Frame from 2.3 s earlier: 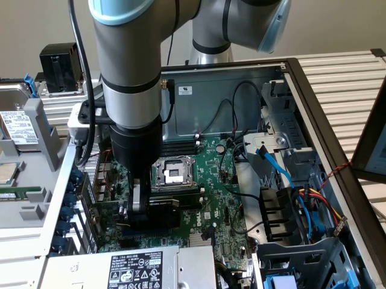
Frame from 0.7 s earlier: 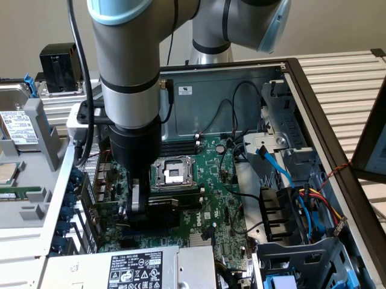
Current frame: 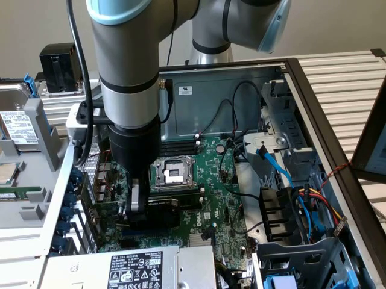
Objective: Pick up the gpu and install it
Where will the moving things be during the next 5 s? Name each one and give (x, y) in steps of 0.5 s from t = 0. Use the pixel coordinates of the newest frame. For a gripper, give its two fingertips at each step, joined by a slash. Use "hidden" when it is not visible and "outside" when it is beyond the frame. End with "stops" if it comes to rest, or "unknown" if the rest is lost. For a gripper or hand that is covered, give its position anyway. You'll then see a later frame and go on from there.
gripper: (153, 227)/(151, 236) (153, 227)/(151, 236) (153, 227)/(151, 236) (153, 228)/(152, 237) (153, 228)/(152, 237) (153, 229)/(151, 238) (153, 229)/(151, 238) (153, 228)/(151, 238) (152, 218)/(149, 235) (149, 206)/(146, 222) (146, 195)/(142, 210)

